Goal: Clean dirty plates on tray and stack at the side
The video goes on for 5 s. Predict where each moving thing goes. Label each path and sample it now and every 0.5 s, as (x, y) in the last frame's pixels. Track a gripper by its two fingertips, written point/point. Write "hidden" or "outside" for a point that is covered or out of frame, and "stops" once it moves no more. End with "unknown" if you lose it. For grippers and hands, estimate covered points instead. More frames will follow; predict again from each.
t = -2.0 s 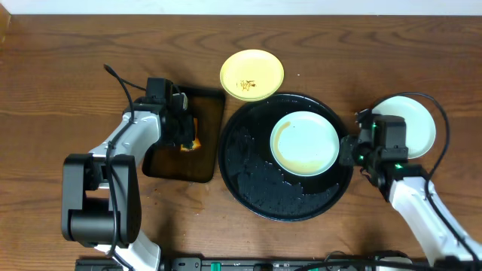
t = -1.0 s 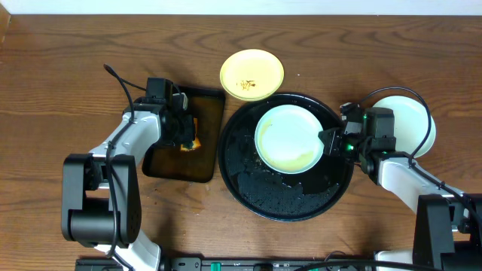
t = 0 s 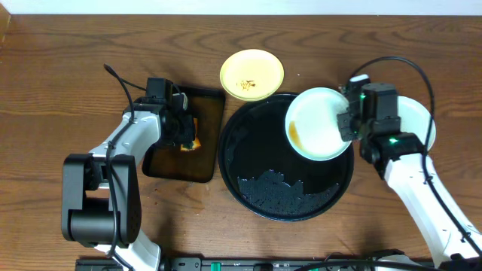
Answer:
pale green plate: (320, 123) (306, 117) (310, 96) (340, 97) (380, 104) (391, 111) (398, 124) (402, 126) stops
robot's right gripper: (351, 109)/(351, 109) (330, 97)/(330, 97) (336, 83)/(336, 83) (360, 93)/(360, 93) (432, 110)/(432, 110) (423, 116)/(430, 121) (366, 80)/(383, 82) (317, 53)/(337, 51) (276, 68)/(294, 70) (274, 78)/(286, 82) (274, 80)/(279, 82)

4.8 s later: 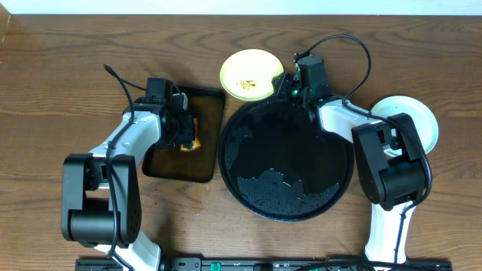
yellow plate: (252, 75) (247, 73) (243, 71) (242, 69) (242, 69) (242, 69) (242, 69) (242, 69) (242, 69) (241, 74) (249, 82)
robot's right gripper: (274, 80)/(281, 82) (273, 81)/(277, 83) (276, 86)/(277, 87) (281, 81)/(288, 83) (283, 29)/(299, 27) (265, 51)/(282, 46) (263, 70)/(277, 67) (265, 75)/(277, 73) (267, 79)/(275, 79) (272, 77)/(272, 77) (275, 63)/(275, 63)

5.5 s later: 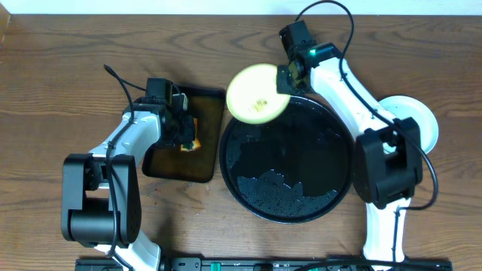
yellow plate: (258, 93) (277, 120) (280, 141) (278, 135) (277, 130) stops
green and orange sponge: (189, 135) (189, 135) (189, 135) (189, 135) (189, 135) (189, 135) (189, 135) (189, 135) (189, 135) (188, 131) (185, 108)
robot's left gripper: (185, 137)/(190, 136) (185, 137)/(190, 137) (185, 137)/(190, 137) (185, 138)/(191, 137) (185, 138)/(191, 138) (185, 139)/(191, 138) (185, 139)/(191, 138) (185, 139)/(192, 138) (186, 139)/(190, 138) (187, 138)/(188, 138) (181, 111)/(182, 111)
robot's right gripper: (291, 88)/(291, 88) (310, 117)/(310, 117) (314, 137)/(314, 137) (310, 131)/(310, 131) (304, 135)/(313, 135) (305, 138)/(311, 138) (311, 127)/(319, 127) (299, 119)/(317, 119) (303, 128)/(307, 128) stops

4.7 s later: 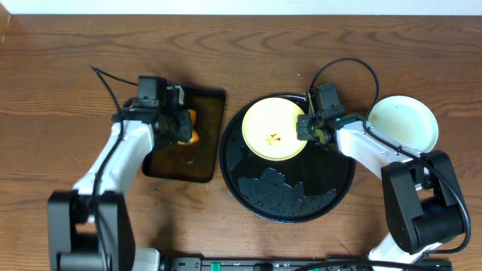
green and orange sponge: (188, 127) (183, 95) (183, 91) (187, 131) (227, 111) (276, 130) (281, 137) (263, 131) (241, 117) (222, 114) (204, 118)
robot's left gripper: (184, 128)/(186, 128) (179, 95)/(180, 95) (178, 97)/(179, 97) (184, 133)/(185, 133) (225, 112)/(227, 113) (275, 132)/(277, 133) (283, 138)/(285, 139) (258, 136)/(259, 137) (245, 113)/(247, 114) (192, 113)/(194, 113) (189, 120)/(192, 120)

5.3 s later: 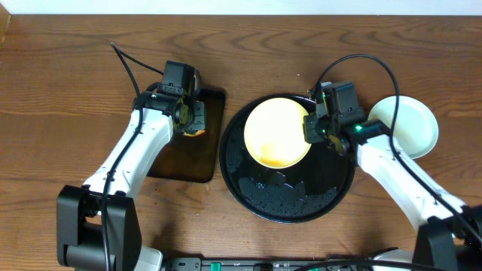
yellow plate: (278, 132) (293, 125) (302, 111) (312, 102) (354, 97) (392, 108) (397, 118) (401, 126) stops
green and orange sponge: (194, 120) (194, 120) (194, 120) (192, 125) (190, 132) stops
robot's left gripper: (189, 120)/(192, 120) (189, 120)/(192, 120) (189, 120)/(192, 119) (190, 121)/(191, 121) (187, 138)/(189, 138) (184, 136)/(192, 138) (175, 120)/(195, 125) (172, 122)/(196, 127) (157, 129)/(186, 127) (141, 144)/(172, 139) (144, 153)/(175, 152)
robot's right gripper: (310, 122)/(310, 122) (327, 108)/(327, 108) (324, 93)/(324, 93) (339, 89)/(339, 89) (395, 89)/(395, 89) (440, 116)/(440, 116) (442, 123)/(442, 123) (445, 121)/(457, 128) (376, 115)/(408, 127) (374, 128)/(413, 136) (365, 155)/(407, 160)

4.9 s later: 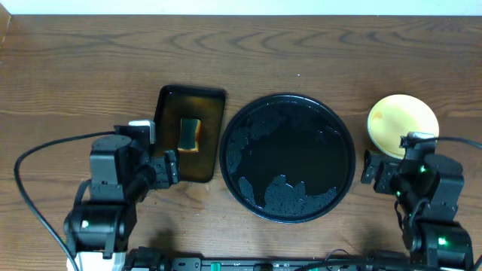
robot's right gripper: (366, 152)/(408, 157) (362, 168)/(403, 173) (362, 171)/(403, 177) (370, 146)/(416, 148) (356, 154)/(397, 154) stops

